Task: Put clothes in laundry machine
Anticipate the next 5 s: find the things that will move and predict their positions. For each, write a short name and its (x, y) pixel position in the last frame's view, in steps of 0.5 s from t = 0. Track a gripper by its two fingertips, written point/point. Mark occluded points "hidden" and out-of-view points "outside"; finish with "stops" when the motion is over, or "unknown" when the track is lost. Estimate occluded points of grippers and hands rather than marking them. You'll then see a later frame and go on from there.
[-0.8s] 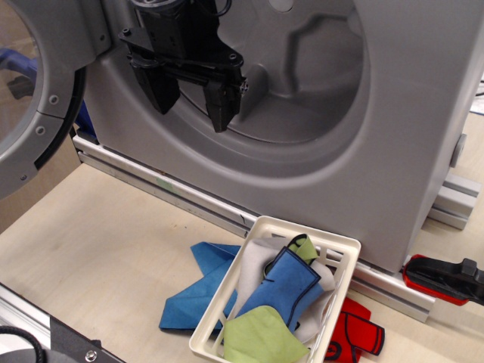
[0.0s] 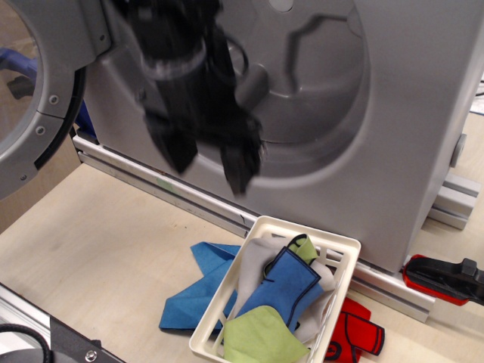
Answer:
plain green cloth: (262, 340) (262, 340) (262, 340) (262, 340) (262, 343) (261, 330) (266, 292) (228, 206) (197, 150) (214, 129) (237, 125)
blue garment with black trim: (280, 294) (280, 294) (280, 294) (279, 294) (275, 297) (270, 282) (276, 239) (239, 151) (198, 102) (213, 86) (239, 83)
light gray cloth: (280, 291) (280, 291) (280, 291) (280, 292) (283, 296) (286, 286) (296, 247) (270, 155) (228, 104) (239, 88) (261, 85)
green garment with black trim: (290, 271) (290, 271) (290, 271) (290, 272) (290, 281) (287, 271) (298, 225) (264, 130) (220, 80) (234, 64) (256, 62)
black robot gripper: (181, 172)/(239, 194) (204, 216)/(263, 237) (228, 260)/(287, 281) (235, 272)/(292, 293) (246, 279)/(277, 296) (251, 269)/(267, 279) (262, 222)/(279, 232) (219, 134)/(235, 143) (180, 86)/(196, 94) (198, 71)/(213, 78) (225, 70)/(237, 76)

